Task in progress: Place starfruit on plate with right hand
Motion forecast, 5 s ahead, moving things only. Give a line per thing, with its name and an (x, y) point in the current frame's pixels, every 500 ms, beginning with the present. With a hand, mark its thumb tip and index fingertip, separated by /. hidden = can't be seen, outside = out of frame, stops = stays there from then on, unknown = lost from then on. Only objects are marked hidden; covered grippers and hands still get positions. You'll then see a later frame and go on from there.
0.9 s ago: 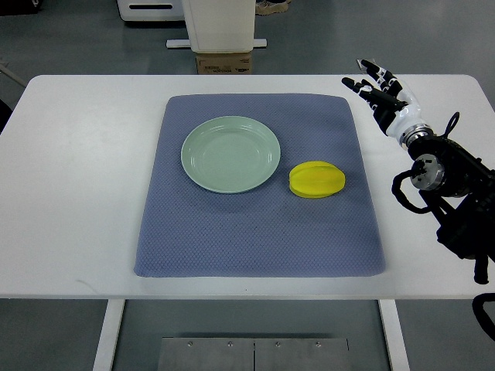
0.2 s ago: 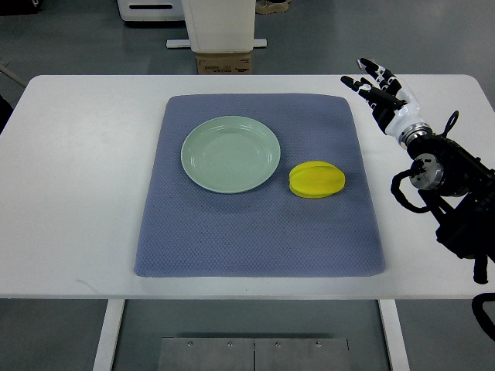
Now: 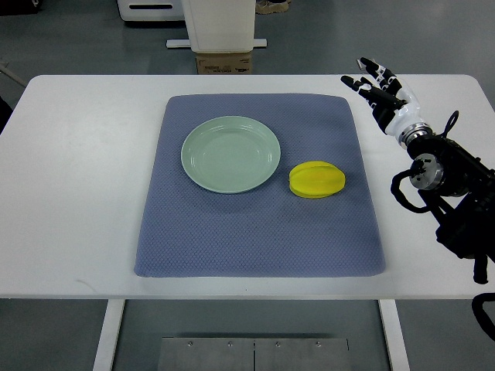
right robot hand: (342, 78)/(360, 59) (340, 80)/(358, 60) (339, 82)/(357, 63) (326, 88)/(344, 66) (309, 109)/(319, 74) (305, 140)/(301, 97) (316, 173)/(302, 129) (319, 202)/(299, 162) (308, 203)/(291, 165) (306, 196)/(292, 161) (304, 189)/(294, 158)

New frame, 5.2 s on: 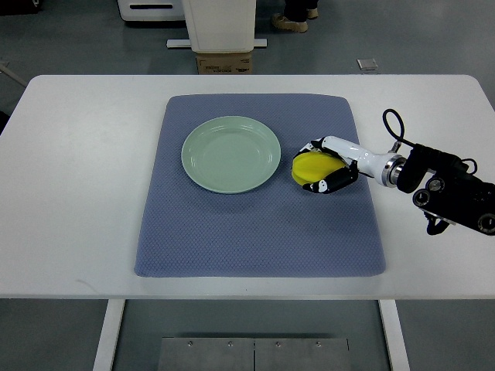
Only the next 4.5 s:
yellow starfruit: (319, 169) (287, 114) (233, 121) (240, 140) (246, 154) (246, 162) stops
right robot hand: (303, 187)/(295, 157) (271, 133)/(263, 100) (218, 141)/(210, 107) (224, 158)/(217, 127) (230, 170)/(225, 141) (235, 183)/(226, 144) (256, 153)/(252, 113) (277, 121)/(279, 81) (297, 105)/(307, 74) (316, 94)/(336, 74)

